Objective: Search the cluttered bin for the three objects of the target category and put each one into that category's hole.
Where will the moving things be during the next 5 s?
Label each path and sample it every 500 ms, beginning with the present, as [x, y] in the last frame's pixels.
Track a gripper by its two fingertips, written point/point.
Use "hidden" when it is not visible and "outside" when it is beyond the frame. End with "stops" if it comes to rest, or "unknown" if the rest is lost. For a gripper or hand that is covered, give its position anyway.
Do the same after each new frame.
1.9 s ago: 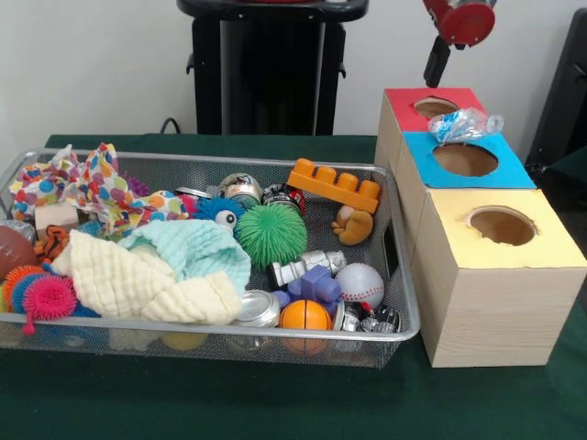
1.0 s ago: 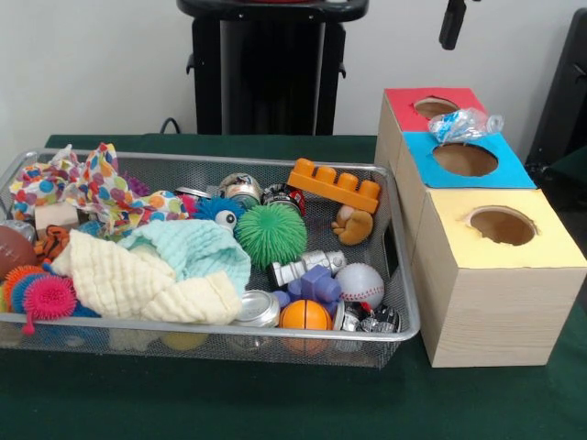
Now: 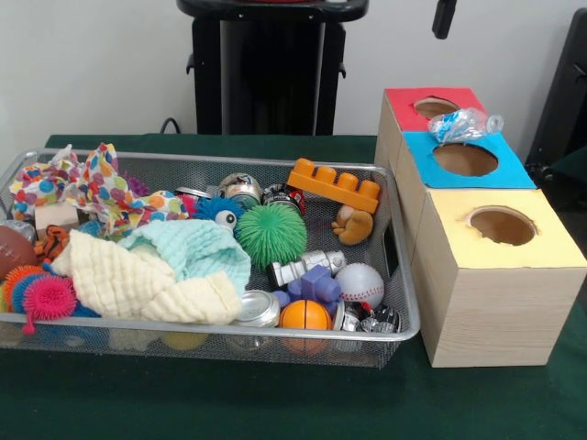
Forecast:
crushed clear plastic bottle: [463, 125] [463, 125] [463, 125] [463, 125] [463, 125] [463, 125] [466, 126] [468, 130] [469, 133] [470, 138] [466, 147]
gripper: [432, 28]/[432, 28] [434, 33]/[434, 33] [433, 41]/[433, 41] [431, 59]/[431, 59] [424, 88]/[424, 88] [423, 103]/[423, 103] [423, 109]/[423, 109] [425, 118]/[425, 118] [427, 119]/[427, 119] [431, 122]/[431, 122] [434, 123]/[434, 123]

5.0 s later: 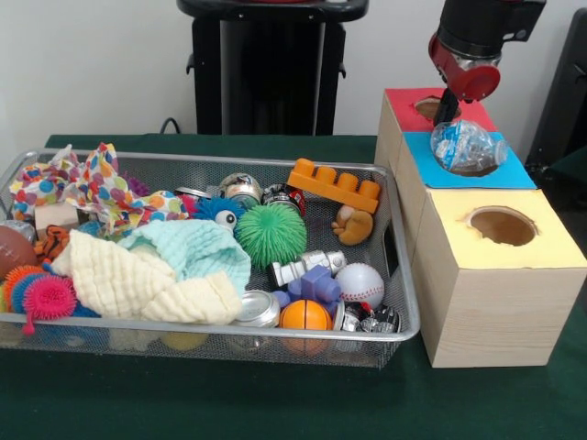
gripper: [434, 123]/[434, 123] [434, 123]/[434, 123] [439, 114]/[439, 114] [465, 50]/[465, 50] outside outside outside [473, 30]/[473, 30] [472, 35]/[472, 35] [478, 48]/[478, 48] [478, 73]/[478, 73]

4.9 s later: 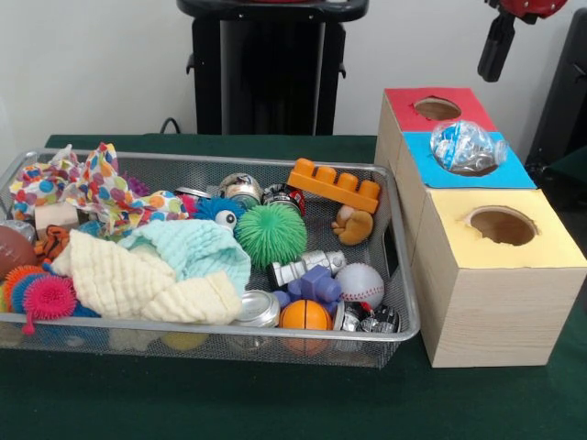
gripper: [479, 68]/[479, 68] [480, 90]/[480, 90] [487, 95]/[487, 95] [496, 110]/[496, 110] [497, 119]/[497, 119] [503, 107]/[503, 107] [494, 96]/[494, 96] [475, 97]/[475, 97] [463, 114]/[463, 114] [461, 132]/[461, 132] [458, 132]/[458, 132]

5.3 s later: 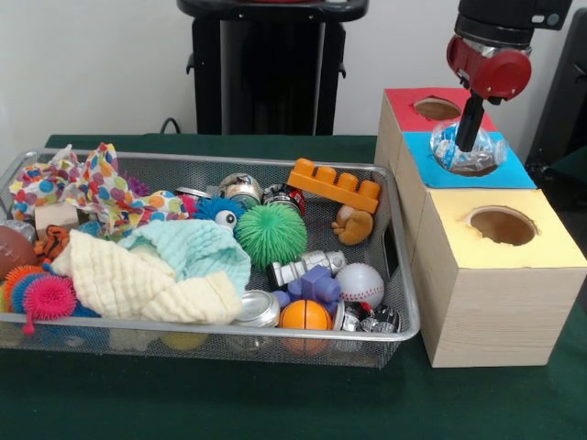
gripper: [457, 138]/[457, 138] [454, 162]/[454, 162] [455, 173]/[455, 173] [456, 173]/[456, 173] [456, 173]/[456, 173] [453, 170]/[453, 170] [440, 140]/[440, 140] [451, 68]/[451, 68] [459, 59]/[459, 59] [445, 62]/[445, 62] [448, 53]/[448, 53]

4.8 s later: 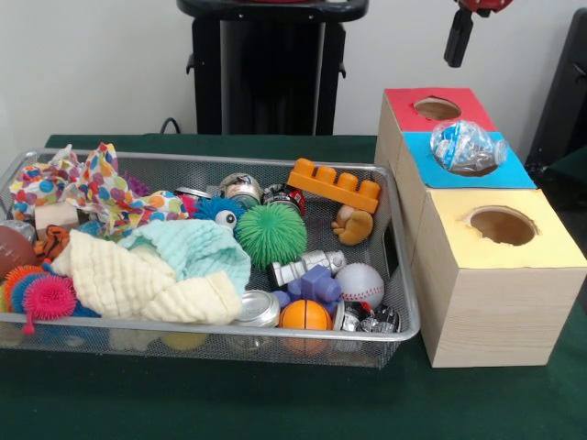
gripper: [444, 57]/[444, 57] [459, 49]/[459, 49] [475, 48]/[475, 48] [482, 66]/[482, 66] [482, 82]/[482, 82] [460, 92]/[460, 92] [458, 99]/[458, 99] [456, 117]/[456, 117] [457, 134]/[457, 134] [455, 146]/[455, 146] [452, 171]/[452, 171]

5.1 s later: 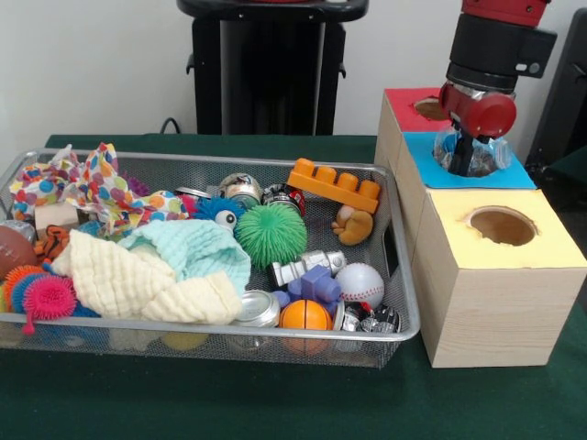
crushed clear plastic bottle: [470, 152] [470, 153] [470, 153] [476, 143] stops
gripper: [449, 178]/[449, 178] [453, 180]/[453, 180] [456, 182]/[456, 182] [453, 160]/[453, 160] [462, 78]/[462, 78] [470, 32]/[470, 32] outside outside outside outside [500, 23]/[500, 23]

